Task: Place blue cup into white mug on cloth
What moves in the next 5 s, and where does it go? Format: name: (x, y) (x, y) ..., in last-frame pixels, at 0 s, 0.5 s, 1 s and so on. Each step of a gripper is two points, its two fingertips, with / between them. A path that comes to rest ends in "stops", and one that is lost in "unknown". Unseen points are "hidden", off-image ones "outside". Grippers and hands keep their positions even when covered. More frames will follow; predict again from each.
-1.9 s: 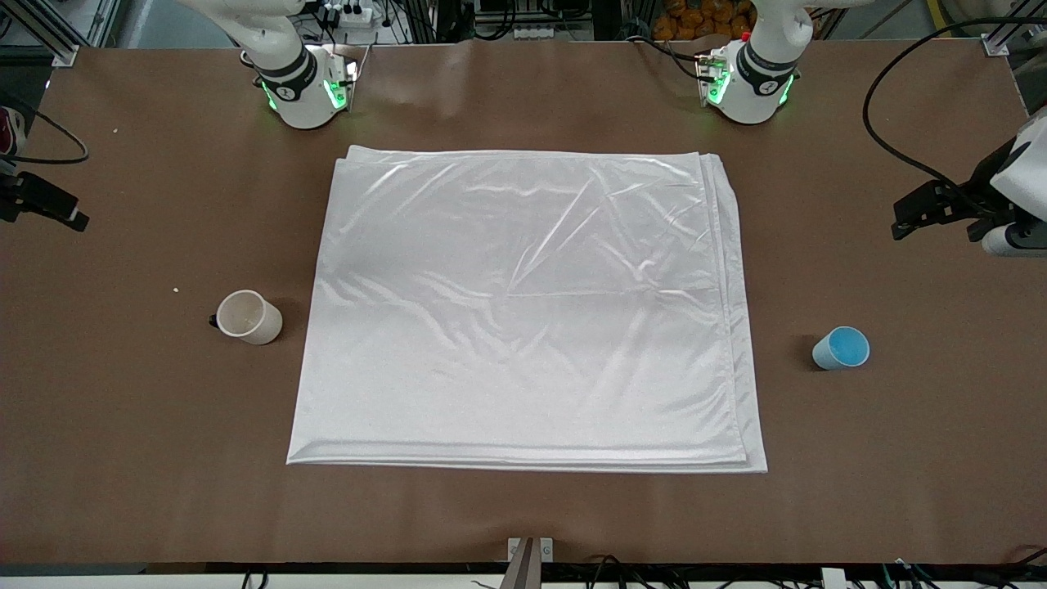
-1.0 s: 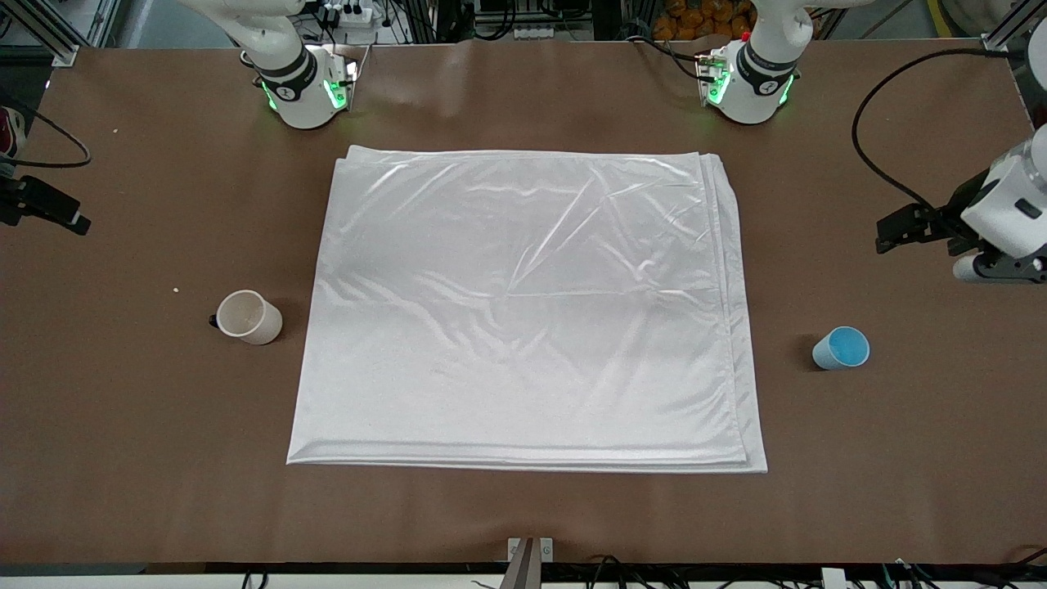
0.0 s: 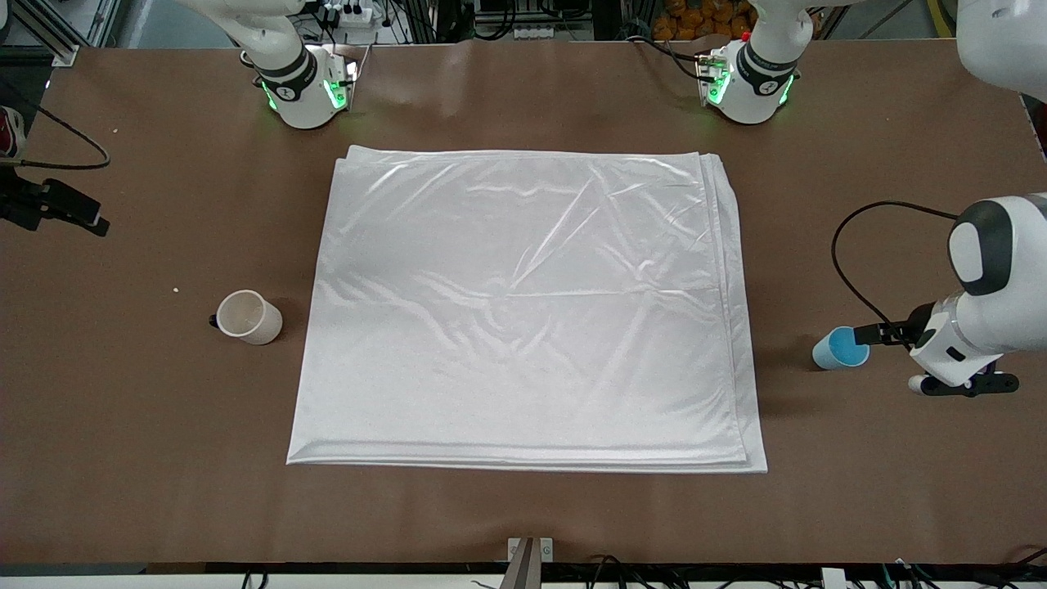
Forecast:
blue cup: (841, 349) (841, 349) (841, 349) (843, 349) (852, 351) (861, 354) (870, 357) stops
robot's left gripper: (860, 340)/(912, 337) (851, 350)/(899, 348) (845, 352)/(891, 351) (854, 351)/(868, 351) (864, 360)/(867, 360) (876, 364)/(879, 364) (887, 359)/(890, 359) (891, 350)/(894, 350) (894, 350)/(897, 350) (892, 351)/(895, 350) (905, 354)/(909, 354)
robot's right gripper: (41, 224)/(104, 230) (73, 252)/(134, 245) (88, 277)/(145, 253) (120, 311)/(164, 273) (139, 335)/(168, 290) (171, 344)/(188, 300) (186, 342)/(198, 299) (207, 345)/(212, 303) (221, 344)/(223, 304) (219, 342)/(222, 303) (222, 332)/(221, 320)

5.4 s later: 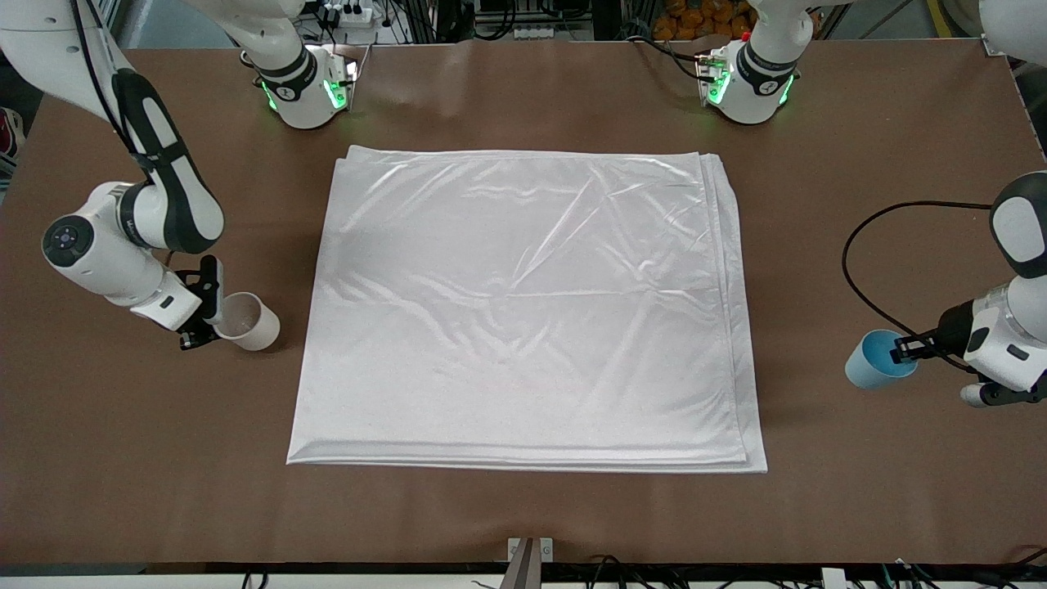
white mug with black handle: (245, 321) (292, 312) (370, 292) (437, 279) (475, 286) (505, 291) stops
blue cup: (880, 360) (864, 362) (828, 360) (763, 354) (711, 346) (660, 337) (616, 318) (571, 298) (533, 282) (512, 285) (509, 288)
robot's left gripper: (896, 358)/(899, 358) (881, 360)/(884, 359) (848, 359)/(851, 358) (768, 351)/(770, 350) (695, 340)/(698, 339) (675, 334)/(678, 333) (628, 314)/(631, 313) (589, 297)/(592, 296) (550, 274)/(553, 274) (532, 276)/(535, 276) (516, 276)/(519, 276)
robot's right gripper: (216, 337)/(216, 328) (261, 323)/(261, 314) (339, 303)/(340, 294) (424, 269)/(425, 260) (467, 277)/(470, 269) (476, 288)/(478, 280) (476, 296)/(482, 278) (450, 298)/(469, 263) (358, 276)/(392, 241) (249, 260)/(299, 230) (176, 262)/(240, 239)

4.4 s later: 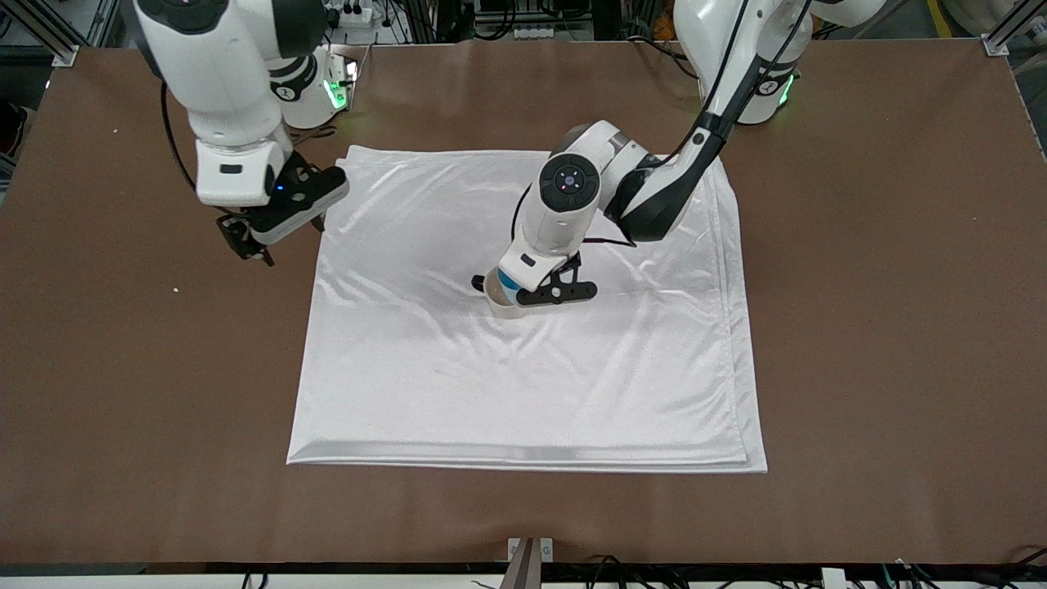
robot's left gripper: (534, 276)/(537, 276) (517, 276)/(520, 276) (519, 281)/(522, 281) (510, 284)/(532, 282) (515, 305)/(561, 299) (649, 358)/(699, 352) (806, 346)/(859, 345) (812, 280)/(864, 279) (845, 240)/(901, 241) (912, 225)/(980, 223) (909, 214)/(979, 217)
robot's right gripper: (270, 261)/(317, 229) (182, 264)/(245, 238) (149, 250)/(214, 240) (125, 245)/(187, 248) (113, 240)/(175, 245) (103, 243)/(167, 249) (102, 246)/(166, 252) (102, 247)/(165, 253) (96, 248)/(159, 254) (106, 249)/(166, 255) (108, 249)/(168, 255)

